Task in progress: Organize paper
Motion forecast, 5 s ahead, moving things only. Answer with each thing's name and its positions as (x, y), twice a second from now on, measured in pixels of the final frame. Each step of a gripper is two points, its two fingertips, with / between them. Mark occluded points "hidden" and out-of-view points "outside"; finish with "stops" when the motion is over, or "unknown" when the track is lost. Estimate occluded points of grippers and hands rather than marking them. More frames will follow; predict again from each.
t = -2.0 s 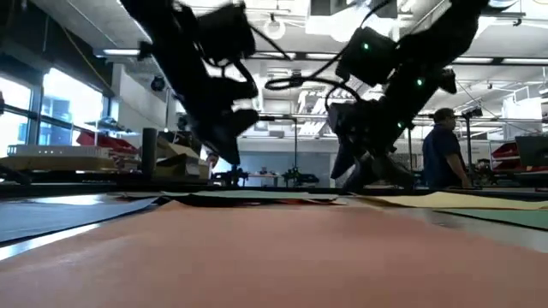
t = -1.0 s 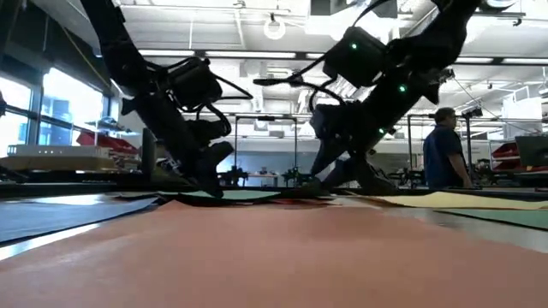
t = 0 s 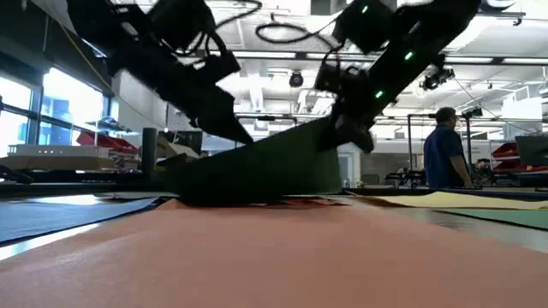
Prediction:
green paper sheet: (265, 171) (381, 160) (485, 175) (510, 204) (509, 198) (509, 192) (509, 207) (510, 203) (511, 210) stops
left gripper: (249, 145)/(253, 141) (258, 108)/(262, 102) (327, 97)/(332, 86) (470, 106)/(478, 89) (488, 138)/(494, 124) (506, 169)/(511, 159) (473, 204)/(477, 196) (454, 178)/(458, 171) (467, 203)/(471, 196) (474, 211)/(478, 204) (480, 218)/(484, 211)
right gripper: (318, 150)/(318, 144) (370, 133)/(367, 127) outside outside outside outside outside outside outside outside outside

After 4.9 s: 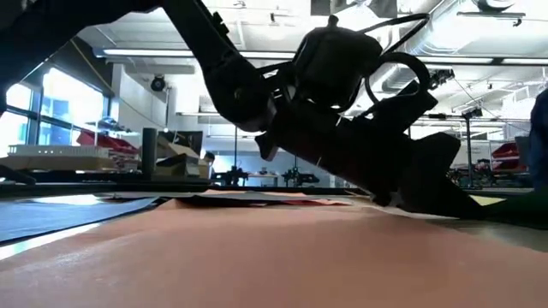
left gripper: (479, 218)/(484, 210) (481, 219)/(485, 211) (483, 219)/(487, 211) (482, 220)/(486, 212) (483, 221)/(487, 213) (483, 221)/(487, 213) (482, 208)/(487, 201) (482, 195)/(486, 189) (409, 122)/(414, 115) (234, 67)/(239, 62) (162, 111)/(167, 108)
right gripper: outside outside outside outside outside outside outside outside outside (401, 164)/(394, 158) (358, 174)/(352, 166)

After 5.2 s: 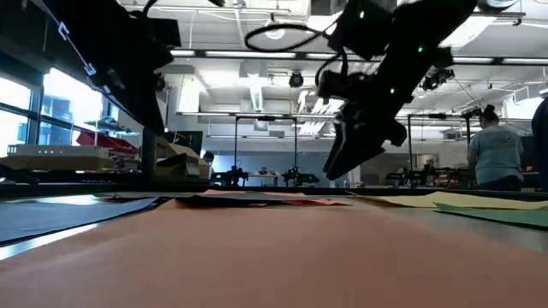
orange paper sheet: (267, 198) (270, 196) (273, 195) (277, 193) (275, 196) (271, 198) (271, 197) (274, 194) (277, 193) (278, 189) (289, 178)
black paper sheet: (205, 197) (210, 195) (214, 193) (214, 193) (211, 194) (211, 196) (210, 195) (205, 191) (205, 192) (211, 178) (217, 167)
left gripper: (159, 135)/(164, 133) (196, 159)/(202, 157) (233, 183)/(239, 180) (252, 196)/(258, 193) (249, 198)/(255, 195) (250, 199)/(255, 196) (250, 199)/(255, 197) (249, 198)/(255, 196) (246, 196)/(252, 194) (249, 142)/(254, 138) (226, 105)/(231, 101)
right gripper: (330, 181)/(325, 171) (325, 187)/(321, 175) (320, 193)/(317, 180) (319, 197)/(321, 183) (329, 192)/(327, 187) (329, 192)/(325, 186) (323, 205)/(317, 191) (322, 198)/(316, 182) (320, 195)/(319, 184) (324, 187)/(323, 181) (341, 156)/(338, 151)

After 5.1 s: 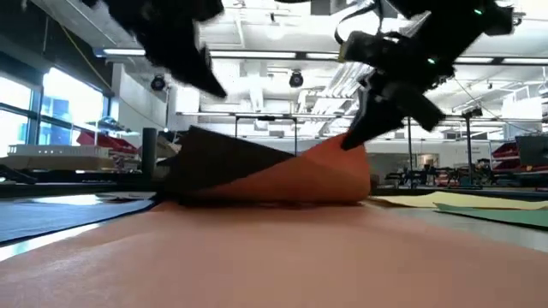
orange paper sheet: (291, 176) (271, 152) (317, 124) (294, 247) (289, 248) (278, 252) (279, 252) (280, 252) (282, 252) stops
black paper sheet: (218, 164) (201, 171) hidden (209, 197) stops
left gripper: (222, 98)/(227, 94) (217, 60)/(222, 55) (180, 111)/(187, 108) (191, 136)/(198, 132) (134, 171)/(141, 169) (126, 218)/(138, 215) (130, 218)/(143, 215) (140, 217)/(153, 214) (144, 216)/(157, 212) (148, 216)/(160, 211) (154, 214)/(165, 210)
right gripper: (344, 150)/(342, 145) (320, 105)/(317, 100) (469, 3)/(465, 0) outside outside outside (419, 187)/(413, 183) (399, 215)/(392, 211) (435, 218)/(425, 215) (470, 221)/(458, 218) (452, 220)/(439, 216)

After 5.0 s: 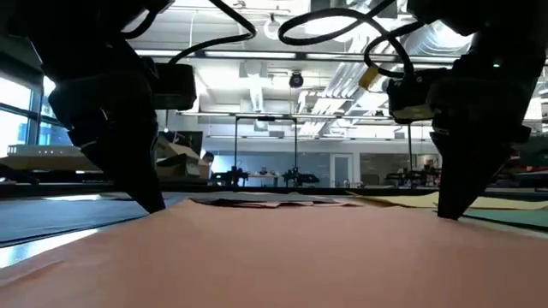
left gripper: (154, 214)/(165, 210) (152, 181)/(161, 177) (129, 187)/(137, 182) (106, 194)/(114, 187) (82, 200)/(90, 192) outside outside outside outside outside (79, 155)/(89, 149)
right gripper: (452, 220)/(439, 216) (509, 204)/(499, 201) outside outside outside outside (370, 231)/(360, 224) (385, 229)/(374, 220) (375, 216)/(364, 207) (360, 211)/(351, 198) (348, 206)/(341, 190)

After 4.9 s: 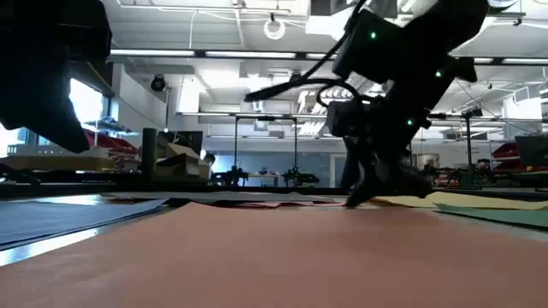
orange paper sheet: (289, 203) (288, 200) (287, 197) (292, 168) (307, 132) (313, 157) (317, 196) (320, 236) (295, 174) (269, 105) (266, 106)
left gripper: (79, 154)/(89, 148) (80, 157)/(90, 151) (80, 159)/(91, 153) (102, 143)/(111, 137) (131, 124)/(140, 117) (136, 135)/(145, 128) (135, 153)/(144, 147) (134, 172)/(143, 166) outside outside outside
right gripper: (348, 207)/(341, 190) (348, 202)/(342, 190) (349, 196)/(344, 189) (359, 140)/(356, 135) (380, 68)/(376, 63) outside outside outside outside outside outside

